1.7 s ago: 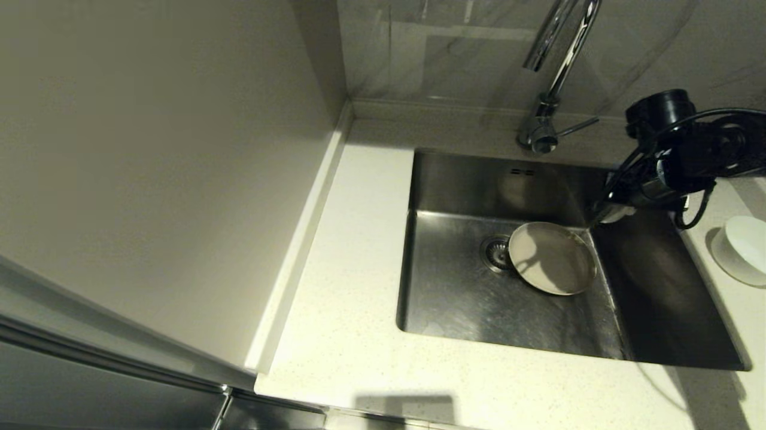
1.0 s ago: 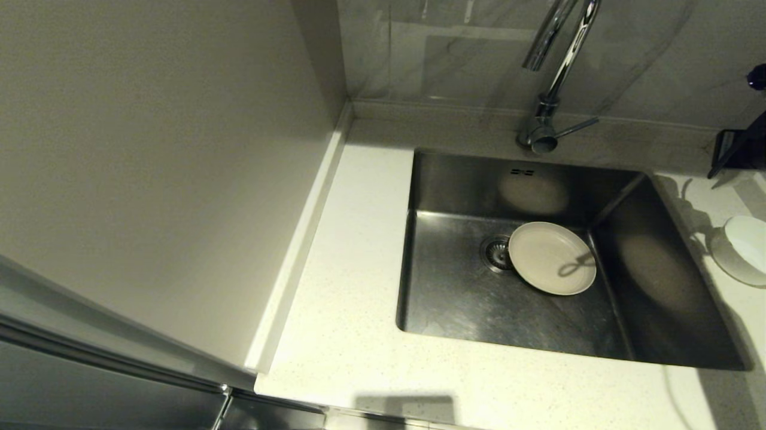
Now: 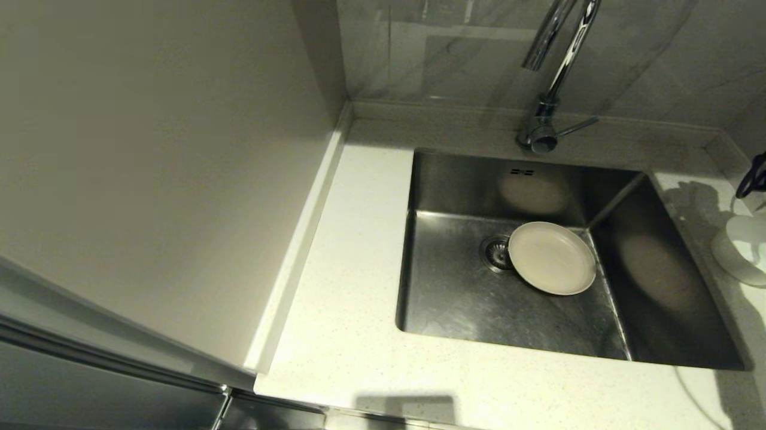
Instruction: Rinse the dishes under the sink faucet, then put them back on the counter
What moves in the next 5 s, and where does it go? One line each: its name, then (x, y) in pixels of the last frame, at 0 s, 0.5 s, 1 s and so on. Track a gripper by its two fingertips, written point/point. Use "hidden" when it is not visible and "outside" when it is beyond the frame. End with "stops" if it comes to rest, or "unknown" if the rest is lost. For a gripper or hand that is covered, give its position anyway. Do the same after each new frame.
white ceramic spoon: (761, 208) (759, 217) (758, 226) (758, 235) (756, 239) stops
robot's right gripper: outside outside outside outside outside outside (707, 146)/outside (625, 185)/(693, 175) (609, 219)/(647, 213) (631, 250)/(632, 250) (586, 240)/(604, 241)

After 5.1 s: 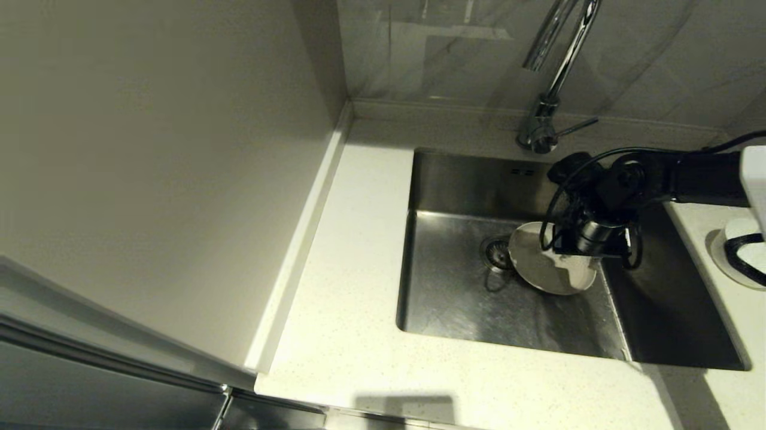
cream round plate: (552, 258) (552, 258) (552, 258) (552, 258) (552, 258) (544, 256) (550, 249) (576, 234) (609, 209) (646, 169) (682, 130)
robot's right gripper: (581, 240)/(604, 242) (588, 248)/(628, 261) (581, 247)/(621, 267) (580, 250)/(621, 268) (577, 255)/(615, 271) (592, 261)/(594, 262) (606, 250)/(608, 250) (645, 219)/(646, 219) (677, 200)/(679, 200) (721, 176)/(722, 176) outside

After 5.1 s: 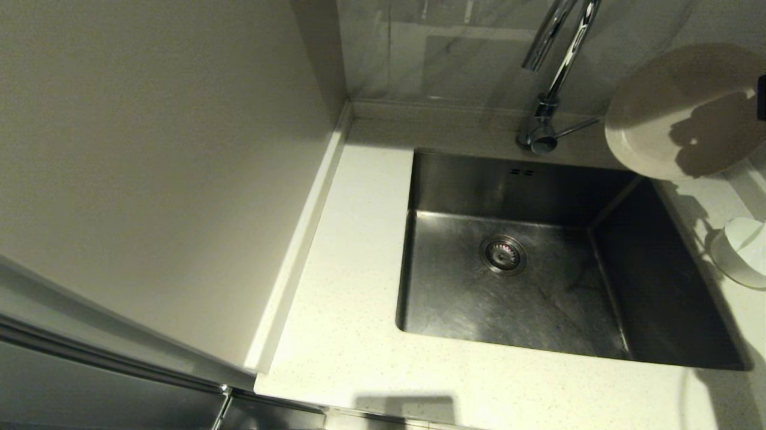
cream round plate: (694, 112) (731, 54) (749, 60) (755, 86) (761, 92) (760, 107) (755, 237) (758, 369) (762, 384) stops

